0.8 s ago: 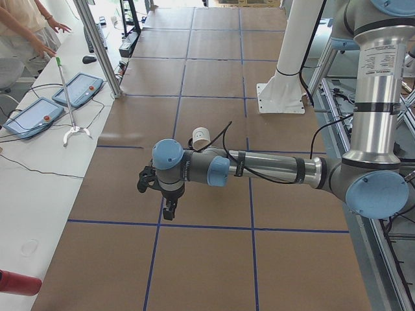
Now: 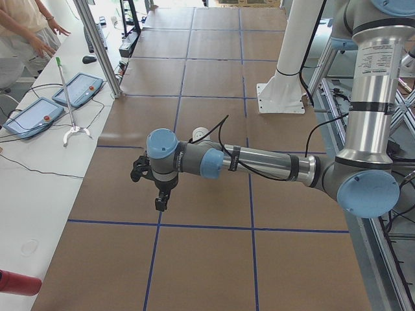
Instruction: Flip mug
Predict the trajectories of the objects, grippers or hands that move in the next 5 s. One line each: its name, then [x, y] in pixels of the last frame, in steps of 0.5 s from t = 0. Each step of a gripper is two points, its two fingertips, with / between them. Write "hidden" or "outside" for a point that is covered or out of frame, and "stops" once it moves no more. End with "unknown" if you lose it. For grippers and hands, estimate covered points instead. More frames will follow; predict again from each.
white mug with black handle: [201, 139] [201, 139] [201, 139] [201, 139] [201, 138] [201, 138] [200, 137] [200, 129] [199, 116] [199, 105] [198, 96]
robot gripper: [160, 211]/[162, 209] [160, 198]/[162, 196] [168, 182]/[170, 180] [189, 161]/[192, 160] [199, 149]/[203, 148] [200, 144]/[203, 144] [200, 140]/[203, 140] [200, 131]/[203, 131] [199, 118]/[202, 117] [198, 105]/[201, 104] [197, 94]/[199, 92]

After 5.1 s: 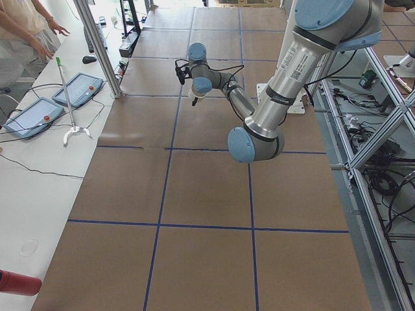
white mug with black handle: [198, 94] [203, 90] [206, 90] stops
robot gripper: [196, 91]/[198, 89] [201, 85]/[203, 83] [205, 84]/[206, 82] [207, 85]/[209, 83] [187, 115]/[189, 113] [167, 145]/[170, 143] [170, 190]/[173, 188] [175, 224]/[177, 221] [176, 225]/[178, 222] stops

